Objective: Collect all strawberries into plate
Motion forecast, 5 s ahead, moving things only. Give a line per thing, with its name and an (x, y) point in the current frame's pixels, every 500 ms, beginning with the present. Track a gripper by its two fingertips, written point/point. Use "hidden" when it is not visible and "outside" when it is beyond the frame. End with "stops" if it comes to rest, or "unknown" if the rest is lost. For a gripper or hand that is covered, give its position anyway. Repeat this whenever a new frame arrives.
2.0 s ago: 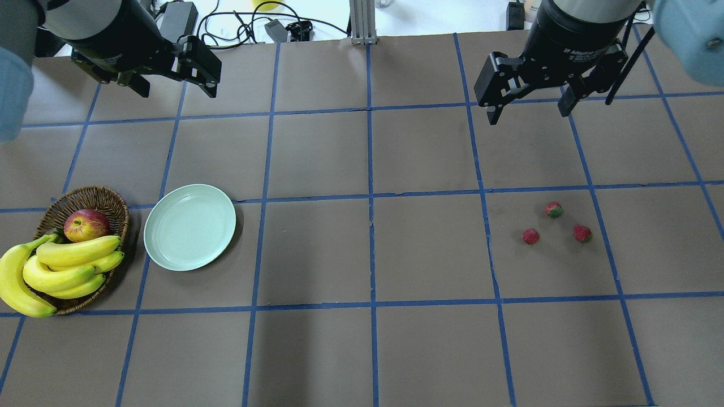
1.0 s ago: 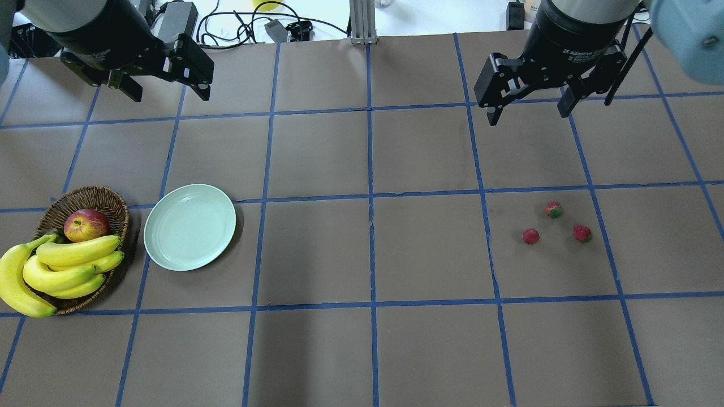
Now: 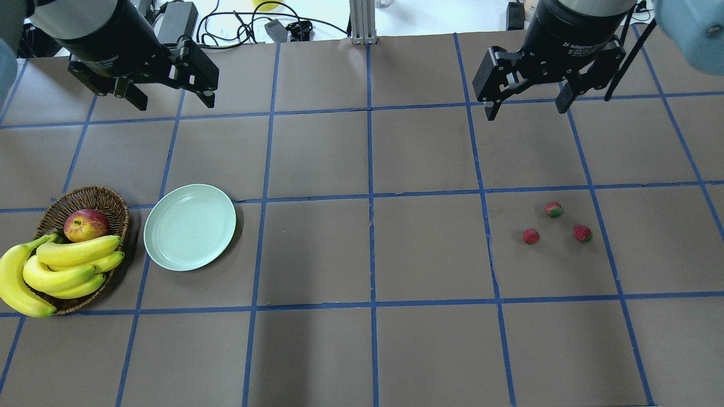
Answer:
red strawberry: (531, 236) (531, 236) (531, 236) (531, 236) (531, 236) (531, 236) (511, 226) (438, 215) (373, 219) (344, 224) (344, 224)
robot's left gripper: (150, 106)/(211, 103) (158, 113)/(218, 109) (160, 123)/(220, 119) (161, 125)/(220, 121) (161, 124)/(221, 120) (159, 124)/(218, 120) (159, 126)/(218, 122) (160, 127)/(219, 123) (157, 127)/(216, 123) (142, 127)/(202, 125) (147, 129)/(206, 126)
robot's right gripper: (491, 115)/(555, 109) (491, 119)/(554, 112) (502, 148)/(555, 143) (516, 196)/(561, 192) (507, 232)/(548, 230) (513, 241)/(542, 240) (514, 232)/(528, 233) (427, 216)/(441, 220) (349, 220)/(362, 226) (333, 223)/(349, 231) (344, 197)/(382, 213)

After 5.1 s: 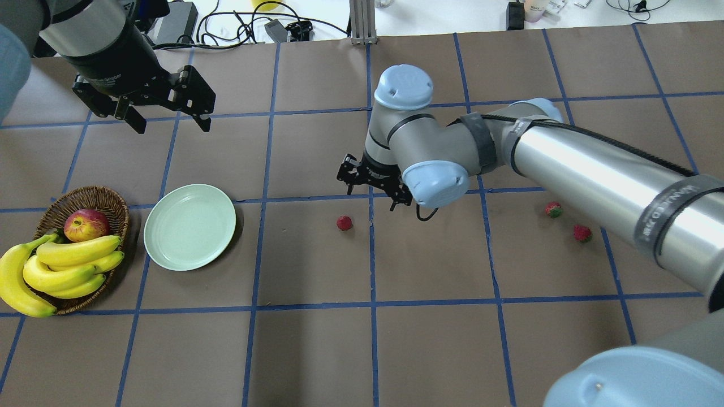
red strawberry: (344, 224) (344, 224) (344, 224) (344, 224) (344, 224) (343, 224) (338, 222) (305, 203) (244, 193) (207, 202) (202, 208)
red strawberry with green top: (553, 209) (553, 209) (553, 209) (553, 209) (553, 209) (547, 208) (516, 203) (434, 209) (368, 217) (347, 222) (346, 223)
robot's left gripper: (148, 129)/(207, 126) (184, 135)/(237, 132) (272, 162)/(316, 156) (313, 191)/(353, 185) (319, 215)/(355, 210) (328, 224)/(359, 220) (337, 225)/(352, 223) (314, 207)/(328, 204) (237, 192)/(252, 191) (197, 208)/(210, 208) (178, 205)/(207, 206)
robot's right gripper: (352, 193)/(390, 208) (436, 169)/(478, 176) (518, 179)/(559, 179) (529, 201)/(566, 200) (532, 213)/(566, 211) (541, 214)/(554, 214) (507, 207)/(521, 209) (426, 211)/(440, 216) (352, 219)/(364, 226) (335, 230)/(351, 239) (341, 213)/(379, 228)

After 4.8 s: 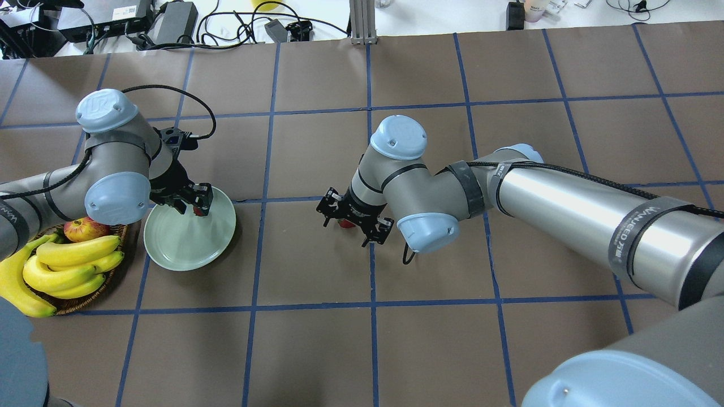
red strawberry with green top: (346, 223) (346, 223) (346, 223) (346, 223) (346, 223) (346, 223) (346, 223) (346, 223) (328, 211) (282, 195) (240, 194)
red strawberry: hidden hidden hidden (581, 233) (581, 233) (581, 233) (572, 229) (524, 220) (438, 227) (378, 233) (354, 233)
robot's left gripper: (189, 210)/(206, 211) (165, 185)/(204, 186) (214, 173)/(256, 170) (304, 193)/(343, 189) (327, 213)/(364, 216) (329, 227)/(365, 228) (331, 225)/(365, 225) (338, 226)/(358, 226) (334, 219)/(348, 219) (275, 196)/(289, 196) (203, 191)/(217, 192)
robot's right gripper: (330, 225)/(361, 242) (382, 196)/(422, 208) (482, 192)/(526, 194) (559, 217)/(601, 215) (561, 236)/(599, 234) (565, 240)/(592, 237) (560, 233)/(575, 233) (495, 223)/(510, 225) (415, 229)/(428, 236) (363, 233)/(375, 241) (327, 233)/(339, 241)

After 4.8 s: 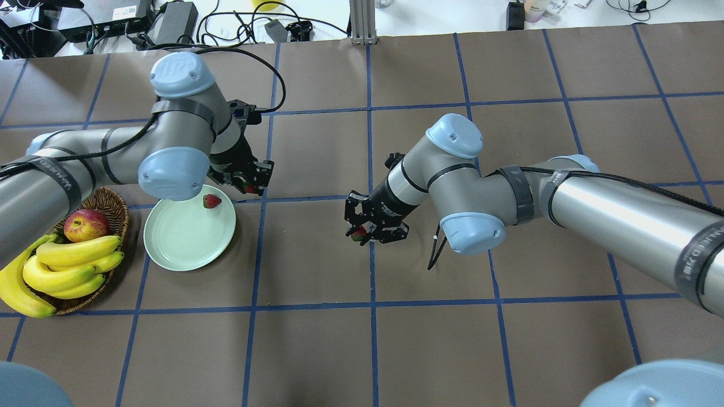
red strawberry with green top: (249, 187) (229, 202) (209, 218) (190, 234) stops
red strawberry: (359, 234) (349, 233) (340, 231) (331, 230) (330, 230) (330, 230) (330, 230) (330, 228) (330, 226) (271, 204) (207, 186)
robot's left gripper: (232, 189)/(246, 190) (184, 201)/(198, 202) (171, 207)/(198, 208) (178, 188)/(212, 190) (251, 189)/(286, 180) (302, 218)/(333, 200) (314, 238)/(341, 218) (317, 240)/(341, 222) (324, 231)/(336, 223) (286, 197)/(299, 191) (199, 188)/(214, 186)
robot's right gripper: (340, 232)/(352, 240) (322, 238)/(335, 246) (319, 220)/(354, 240) (381, 192)/(422, 204) (462, 177)/(508, 180) (498, 130)/(558, 131) (509, 105)/(572, 100) (508, 88)/(571, 83) stops

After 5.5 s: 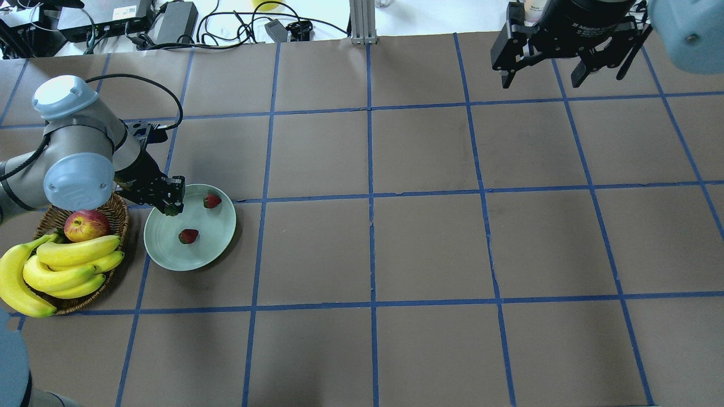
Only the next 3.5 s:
robot's left gripper: (168, 210)/(182, 209) (158, 208)/(187, 206) (165, 176)/(208, 174) (182, 136)/(235, 139) (175, 100)/(234, 105) (164, 105)/(224, 109) stops

